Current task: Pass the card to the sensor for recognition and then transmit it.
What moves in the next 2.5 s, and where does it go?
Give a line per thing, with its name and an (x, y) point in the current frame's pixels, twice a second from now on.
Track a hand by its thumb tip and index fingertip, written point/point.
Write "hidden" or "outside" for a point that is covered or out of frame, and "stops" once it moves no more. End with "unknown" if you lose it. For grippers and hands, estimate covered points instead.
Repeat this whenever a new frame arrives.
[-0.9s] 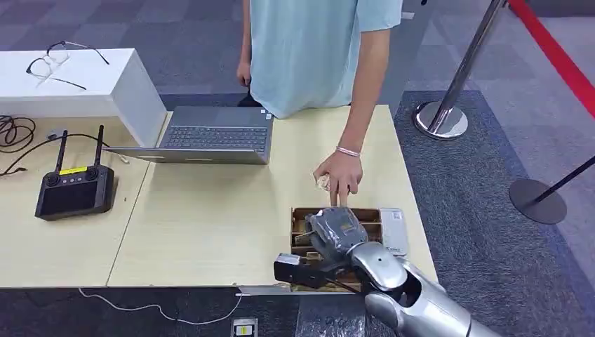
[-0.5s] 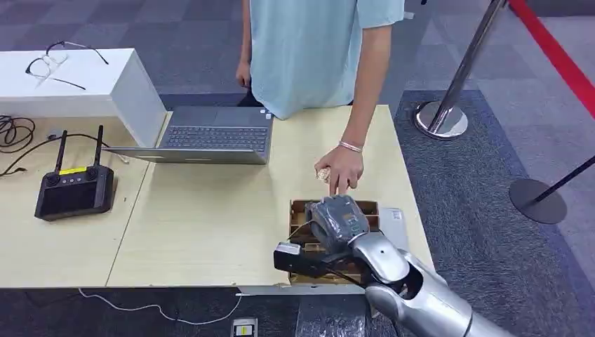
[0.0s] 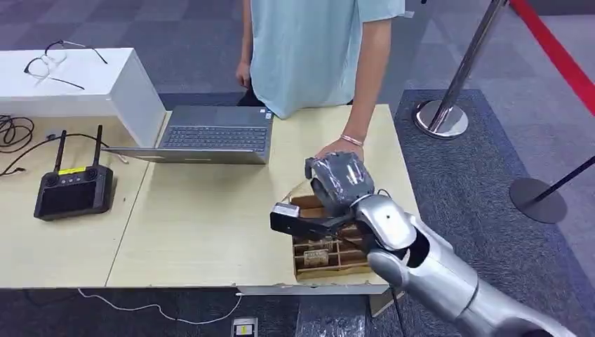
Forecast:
yellow patterned card: (303, 195) (312, 145) (321, 135) (329, 127) (273, 75) (282, 63)
robot hand: (314, 195)/(309, 177) (324, 147)/(317, 129) (338, 140)/(334, 122) (351, 135)/(340, 101) (354, 129)/(341, 99) (393, 128)/(382, 94)
human hand on the left: (248, 84)/(244, 88) (247, 84)/(244, 88) (246, 82)/(242, 86) (244, 80)/(241, 84) (246, 60)/(243, 73) (282, 52)/(273, 77)
human hand with bracelet on the right: (313, 162)/(327, 186) (303, 127)/(291, 139) (298, 129)/(298, 144) (307, 119)/(308, 134) (273, 73)/(269, 82) (277, 69)/(271, 76)

